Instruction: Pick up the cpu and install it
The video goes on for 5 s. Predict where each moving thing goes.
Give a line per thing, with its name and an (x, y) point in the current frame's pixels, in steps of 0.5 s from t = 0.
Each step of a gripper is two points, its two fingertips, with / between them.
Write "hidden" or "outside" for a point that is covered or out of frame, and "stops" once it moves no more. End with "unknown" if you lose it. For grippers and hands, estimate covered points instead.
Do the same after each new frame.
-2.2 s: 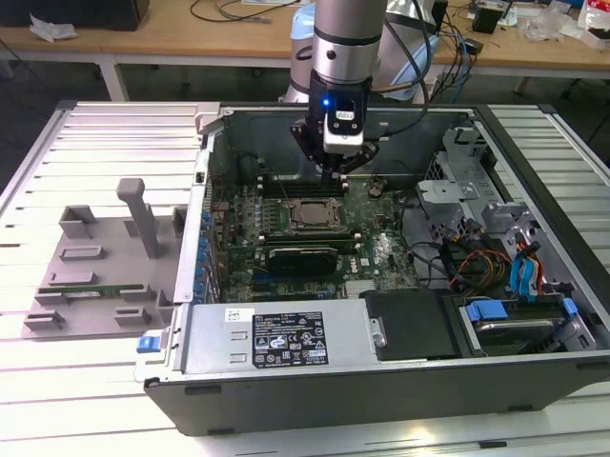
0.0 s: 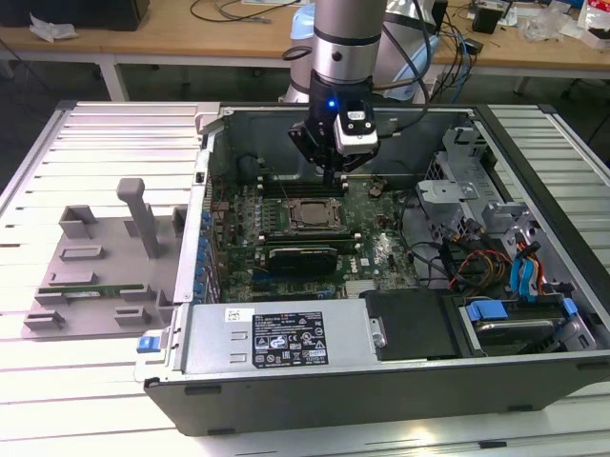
gripper: (328, 187)/(328, 187) (328, 187)/(328, 187) (329, 187)/(328, 187) (329, 187)/(328, 187) (329, 187)/(329, 187) (329, 187)/(329, 187) (330, 187)/(329, 187) (329, 187)/(328, 187) (319, 187)/(318, 187) (310, 187)/(310, 187) (304, 188)/(304, 188)

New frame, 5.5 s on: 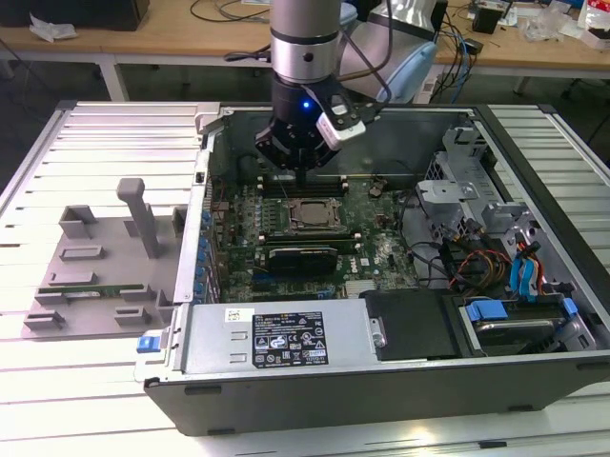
gripper: (299, 188)/(299, 188) (295, 188)/(295, 188) (289, 188)/(289, 188) (280, 186)/(280, 186) (272, 184)/(272, 184) (267, 181)/(267, 181) (266, 177)/(266, 177) (269, 176)/(269, 176) (277, 176)/(277, 176) (281, 176)/(281, 176) (284, 176)/(283, 176)

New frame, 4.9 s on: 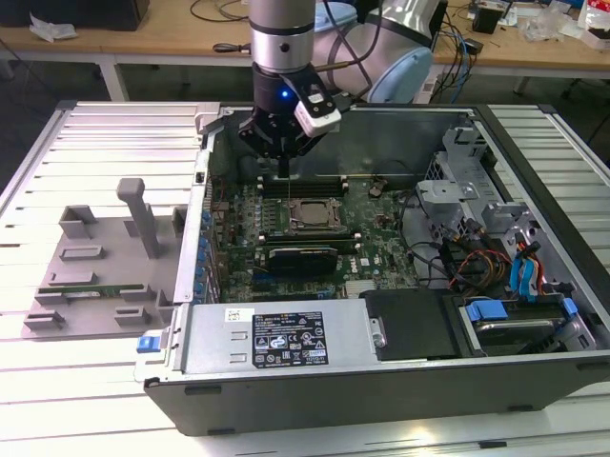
metal CPU socket lever: (289, 187) (292, 188) (296, 189) (300, 190) (302, 192) (304, 193) (305, 195) (307, 196) stops
gripper: (283, 176)/(283, 176) (285, 176)/(285, 176) (290, 176)/(290, 176) (294, 181)/(293, 181) (297, 183)/(297, 183) (302, 186)/(301, 186) (309, 190)/(309, 190) (313, 194)/(313, 194) (317, 197)/(317, 197) stops

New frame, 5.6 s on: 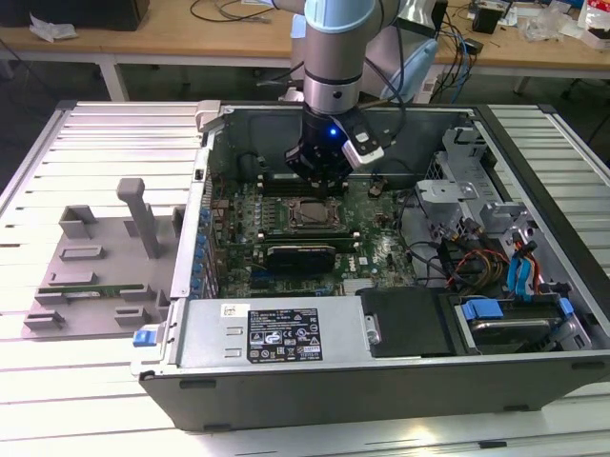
gripper: (321, 197)/(321, 197) (322, 194)/(321, 194) (322, 199)/(322, 199) (324, 206)/(323, 206) (324, 202)/(324, 202) (325, 198)/(325, 199) (325, 196)/(325, 196) (326, 198)/(325, 198) (327, 203)/(327, 203) (328, 207)/(327, 208) (329, 214)/(328, 214)

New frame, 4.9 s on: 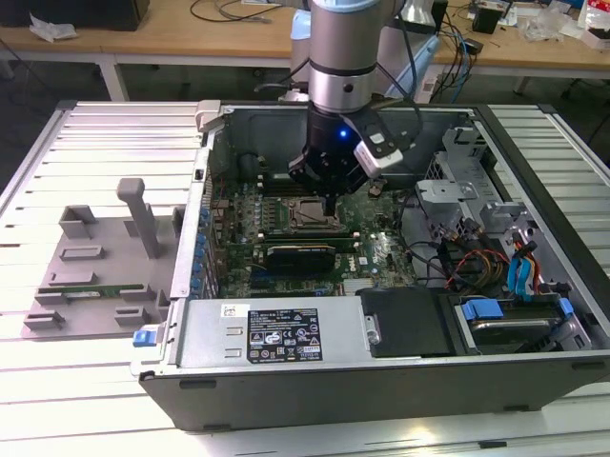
gripper: (328, 212)/(328, 212) (329, 219)/(329, 219) (328, 223)/(327, 223) (319, 222)/(318, 222) (307, 230)/(307, 230) (295, 232)/(294, 232) (286, 232)/(286, 232) (284, 232)/(284, 232) (284, 230)/(284, 230) (286, 228)/(285, 228) (287, 225)/(287, 225)

